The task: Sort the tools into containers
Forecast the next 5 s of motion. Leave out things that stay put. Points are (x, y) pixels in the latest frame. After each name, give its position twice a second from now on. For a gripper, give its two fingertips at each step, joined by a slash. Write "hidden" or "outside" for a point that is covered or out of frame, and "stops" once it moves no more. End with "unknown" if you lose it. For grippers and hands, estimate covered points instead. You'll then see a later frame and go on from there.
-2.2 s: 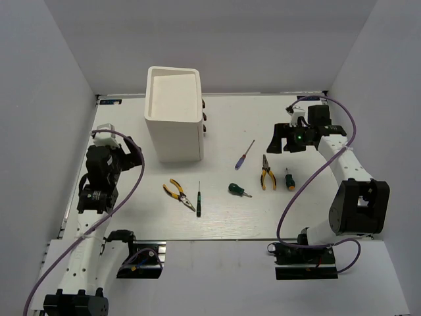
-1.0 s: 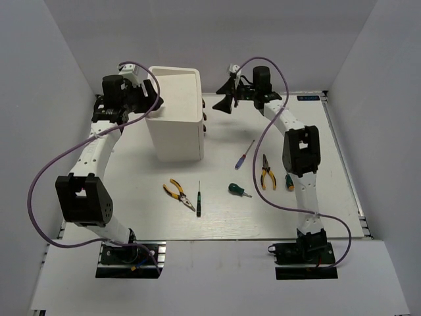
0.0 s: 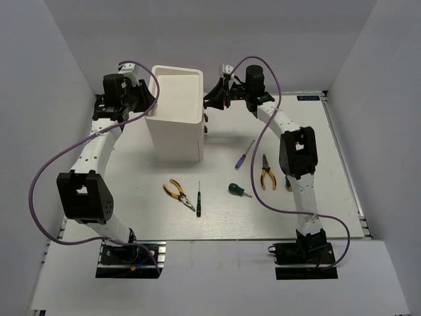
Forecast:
white drawer cabinet: (176, 113) (176, 112) (180, 112) (185, 111) stops
yellow pliers with dark jaws: (267, 173) (267, 173) (267, 173) (267, 173) (267, 173) (267, 173) (266, 166) (264, 108) (234, 83) (215, 97) (215, 108)
robot's left gripper: (150, 101)/(157, 101) (150, 101)/(157, 100) (153, 100)/(159, 99) (153, 100)/(168, 99) (154, 90)/(154, 90) (143, 163)/(159, 159) (150, 187)/(165, 181) (156, 201)/(168, 193) (160, 197)/(172, 190) (162, 198)/(175, 191) (165, 196)/(177, 190)
robot's right gripper: (202, 104)/(203, 99) (204, 103)/(204, 102) (220, 101)/(220, 101) (238, 111)/(246, 99) (264, 133)/(264, 133) (269, 178)/(277, 173) (275, 177)/(275, 177) (277, 105)/(278, 104) (234, 97)/(235, 97) (222, 98)/(223, 98) (211, 104)/(225, 99)

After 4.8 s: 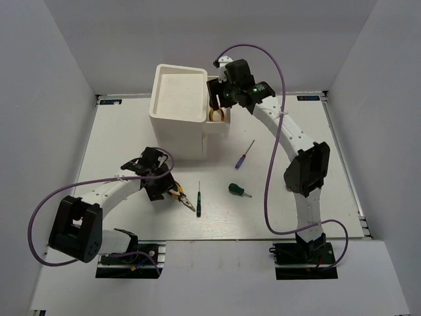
yellow pliers with silver jaws: (179, 195) (179, 195) (185, 189) (201, 132) (227, 89) (221, 95) (216, 104) (215, 104) hidden hidden hidden
robot's left gripper: (164, 197)/(177, 190) (166, 195)/(175, 190) (174, 191)/(174, 191) (195, 114)/(196, 114) (221, 78)/(221, 78) (208, 76)/(226, 75) (141, 71)/(146, 69) (144, 122)/(151, 118) (150, 122)/(157, 119) (131, 131)/(146, 122) (129, 139)/(144, 129)
robot's right gripper: (211, 104)/(225, 99) (223, 101)/(236, 95) (239, 109)/(253, 105) (264, 122)/(264, 122) (266, 133)/(266, 133) (261, 133)/(270, 130) (244, 105)/(244, 105) (228, 110)/(228, 110) (210, 109)/(210, 109) (214, 121)/(224, 111) (213, 121)/(218, 109)

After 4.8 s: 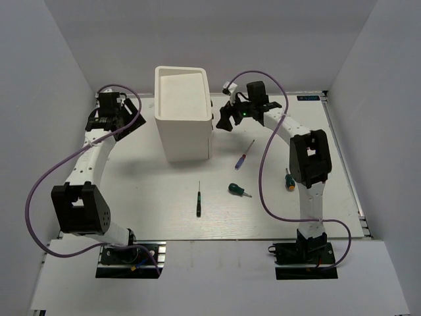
stubby green screwdriver: (238, 190) (238, 190) (238, 190) (238, 190) (238, 190) (238, 190) (238, 190) (238, 190) (238, 190) (241, 171) (229, 127)
robot's left gripper: (127, 132)/(142, 122) (128, 139)/(143, 128) (128, 142)/(143, 131) (133, 142)/(146, 134) (134, 140)/(146, 132) (159, 142)/(159, 142) (185, 169)/(195, 172) (191, 194)/(203, 196) (186, 189)/(200, 189) (185, 189)/(198, 189) (187, 185)/(201, 186)
robot's right gripper: (216, 126)/(224, 115) (211, 120)/(215, 110) (210, 119)/(211, 112) (214, 116)/(214, 116) (237, 113)/(237, 113) (252, 118)/(252, 118) (255, 163)/(266, 158) (248, 186)/(256, 174) (235, 193)/(240, 177) (238, 183)/(241, 176) (225, 114)/(231, 111)

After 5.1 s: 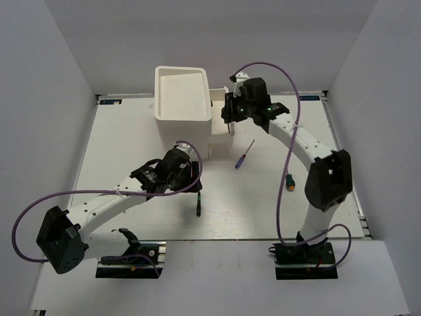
stubby green screwdriver: (226, 118) (221, 121) (217, 123) (216, 123) (216, 123) (216, 123) (216, 123) hidden hidden hidden hidden
stubby green screwdriver with orange cap: (289, 181) (289, 181) (289, 181) (289, 181) (267, 136) (238, 100) (221, 111) hidden hidden hidden hidden
robot's left gripper: (188, 185)/(201, 186) (197, 185)/(200, 185) (199, 183)/(214, 186) (203, 178)/(218, 182) (172, 166)/(191, 165) (136, 167)/(154, 155) (116, 141)/(132, 126) (137, 128)/(137, 128) (150, 126)/(150, 126) (158, 126)/(158, 126) (158, 125)/(158, 125)
robot's right gripper: (222, 115)/(229, 113) (228, 110)/(232, 109) (287, 164)/(300, 162) (284, 184)/(295, 183) (274, 157)/(281, 155) (229, 103)/(234, 101) (215, 106)/(223, 102) (232, 100)/(232, 100) (236, 120)/(236, 120) (214, 114)/(214, 114) (209, 115)/(209, 115)

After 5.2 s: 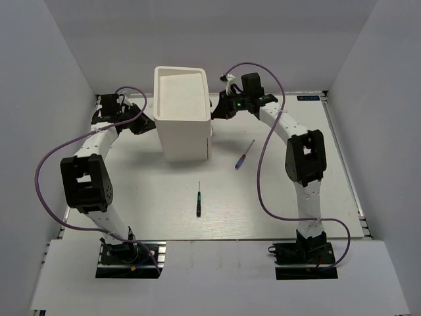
robot's left gripper: (157, 125)/(158, 125) (157, 125)/(157, 125) (152, 128)/(157, 123) (144, 132)/(151, 123) (145, 139)/(153, 130) (147, 139)/(155, 130) (147, 139)/(155, 130) (148, 141)/(155, 132) (160, 149)/(160, 149) (180, 183)/(188, 184) (191, 200)/(202, 203)
robot's right gripper: (211, 116)/(211, 116) (211, 119)/(211, 119) (212, 122)/(212, 122) (226, 135)/(232, 123) (217, 129)/(218, 120) (213, 130)/(213, 121) (209, 131)/(209, 125) (211, 128)/(211, 128) (230, 128)/(230, 128) (237, 125)/(241, 121) (252, 143)/(258, 142)

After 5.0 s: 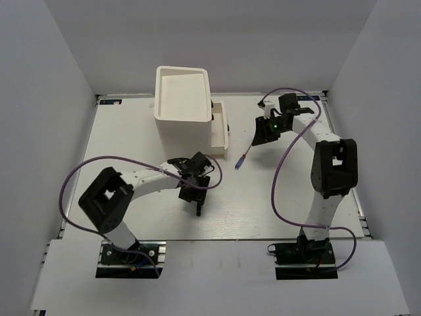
thin black-green screwdriver: (199, 201) (215, 177) (232, 144) (222, 128) (212, 131) hidden hidden hidden hidden hidden hidden
blue-handled screwdriver: (243, 157) (243, 157) (243, 157) (243, 157) (243, 157) (243, 157) (242, 148) (238, 125) (216, 111) (214, 124) (214, 128)
robot's left gripper: (191, 200)/(202, 203) (207, 191)/(207, 191) (240, 117)/(240, 117) (218, 119)/(220, 119) (222, 118)/(222, 118) (184, 103)/(197, 104) (161, 144)/(173, 143) (141, 179)/(157, 173) (142, 182)/(156, 172) (137, 138)/(139, 136) (153, 127)/(153, 127)
robot's right gripper: (253, 144)/(258, 143) (260, 145)/(260, 145) (269, 145)/(269, 145) (267, 150)/(269, 150) (259, 149)/(262, 149) (233, 161)/(244, 161) (239, 159)/(243, 159) (245, 143)/(247, 143) (214, 112)/(216, 112) (216, 118)/(219, 118) (239, 119)/(239, 119)

